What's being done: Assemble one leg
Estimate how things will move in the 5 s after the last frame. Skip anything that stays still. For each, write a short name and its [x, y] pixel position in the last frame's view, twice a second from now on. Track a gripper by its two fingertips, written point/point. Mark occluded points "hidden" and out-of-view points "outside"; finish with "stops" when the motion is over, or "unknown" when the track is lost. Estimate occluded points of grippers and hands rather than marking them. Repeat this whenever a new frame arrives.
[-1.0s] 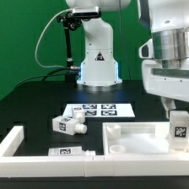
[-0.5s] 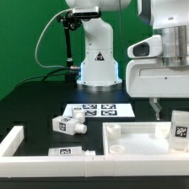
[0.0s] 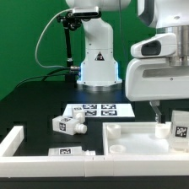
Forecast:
gripper: [166, 123]/outside [172, 122]/[187, 123] [171, 121]/[182, 124] [167, 122]/[187, 125] [160, 122]/outside [168, 126]/outside [171, 124]/[187, 126] [177, 123]/[186, 127] [170, 122]/outside [165, 124]/outside [162, 126]/outside

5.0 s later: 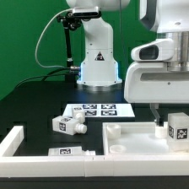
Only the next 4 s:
gripper: [162, 126]/outside [172, 125]/[187, 127] [180, 124]/[187, 129] [175, 123]/outside [169, 124]/outside [161, 129]/outside [170, 128]/[186, 129] [174, 127]/[185, 131] [178, 127]/[181, 132]

